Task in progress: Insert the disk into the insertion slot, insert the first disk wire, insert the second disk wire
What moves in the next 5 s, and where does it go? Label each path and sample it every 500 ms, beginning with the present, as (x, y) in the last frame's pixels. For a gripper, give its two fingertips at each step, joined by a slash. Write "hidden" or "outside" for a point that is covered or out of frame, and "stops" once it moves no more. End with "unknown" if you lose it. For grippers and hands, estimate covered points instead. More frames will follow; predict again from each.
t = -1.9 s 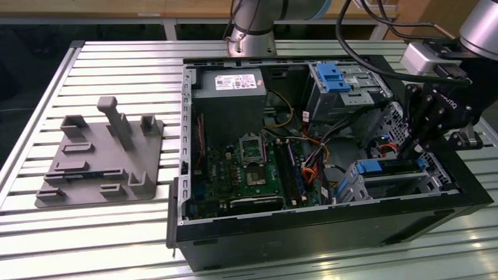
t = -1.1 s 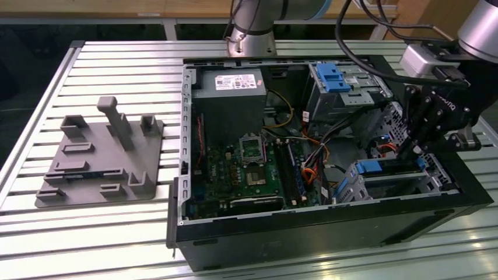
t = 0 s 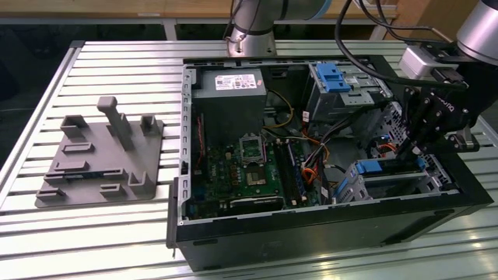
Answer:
gripper: (403, 156)/(405, 159) (403, 156)/(405, 159) (403, 156)/(405, 159) (404, 155)/(406, 158) (404, 156)/(406, 159) (403, 157)/(406, 160) (403, 158)/(405, 161) (401, 159)/(404, 163) (400, 154)/(408, 165) (405, 146)/(414, 159) (410, 138)/(420, 151)

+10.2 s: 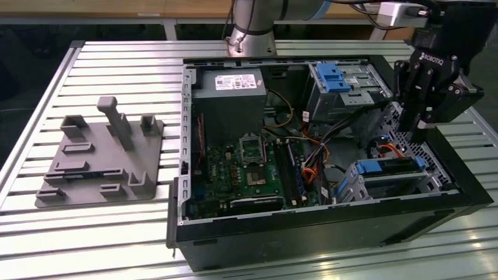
gripper: (403, 133)/(413, 141) (397, 132)/(408, 140) (394, 131)/(406, 138) (390, 130)/(401, 136) (380, 133)/(390, 139) (378, 136)/(389, 142) (378, 136)/(389, 142) (376, 135)/(386, 140) stops

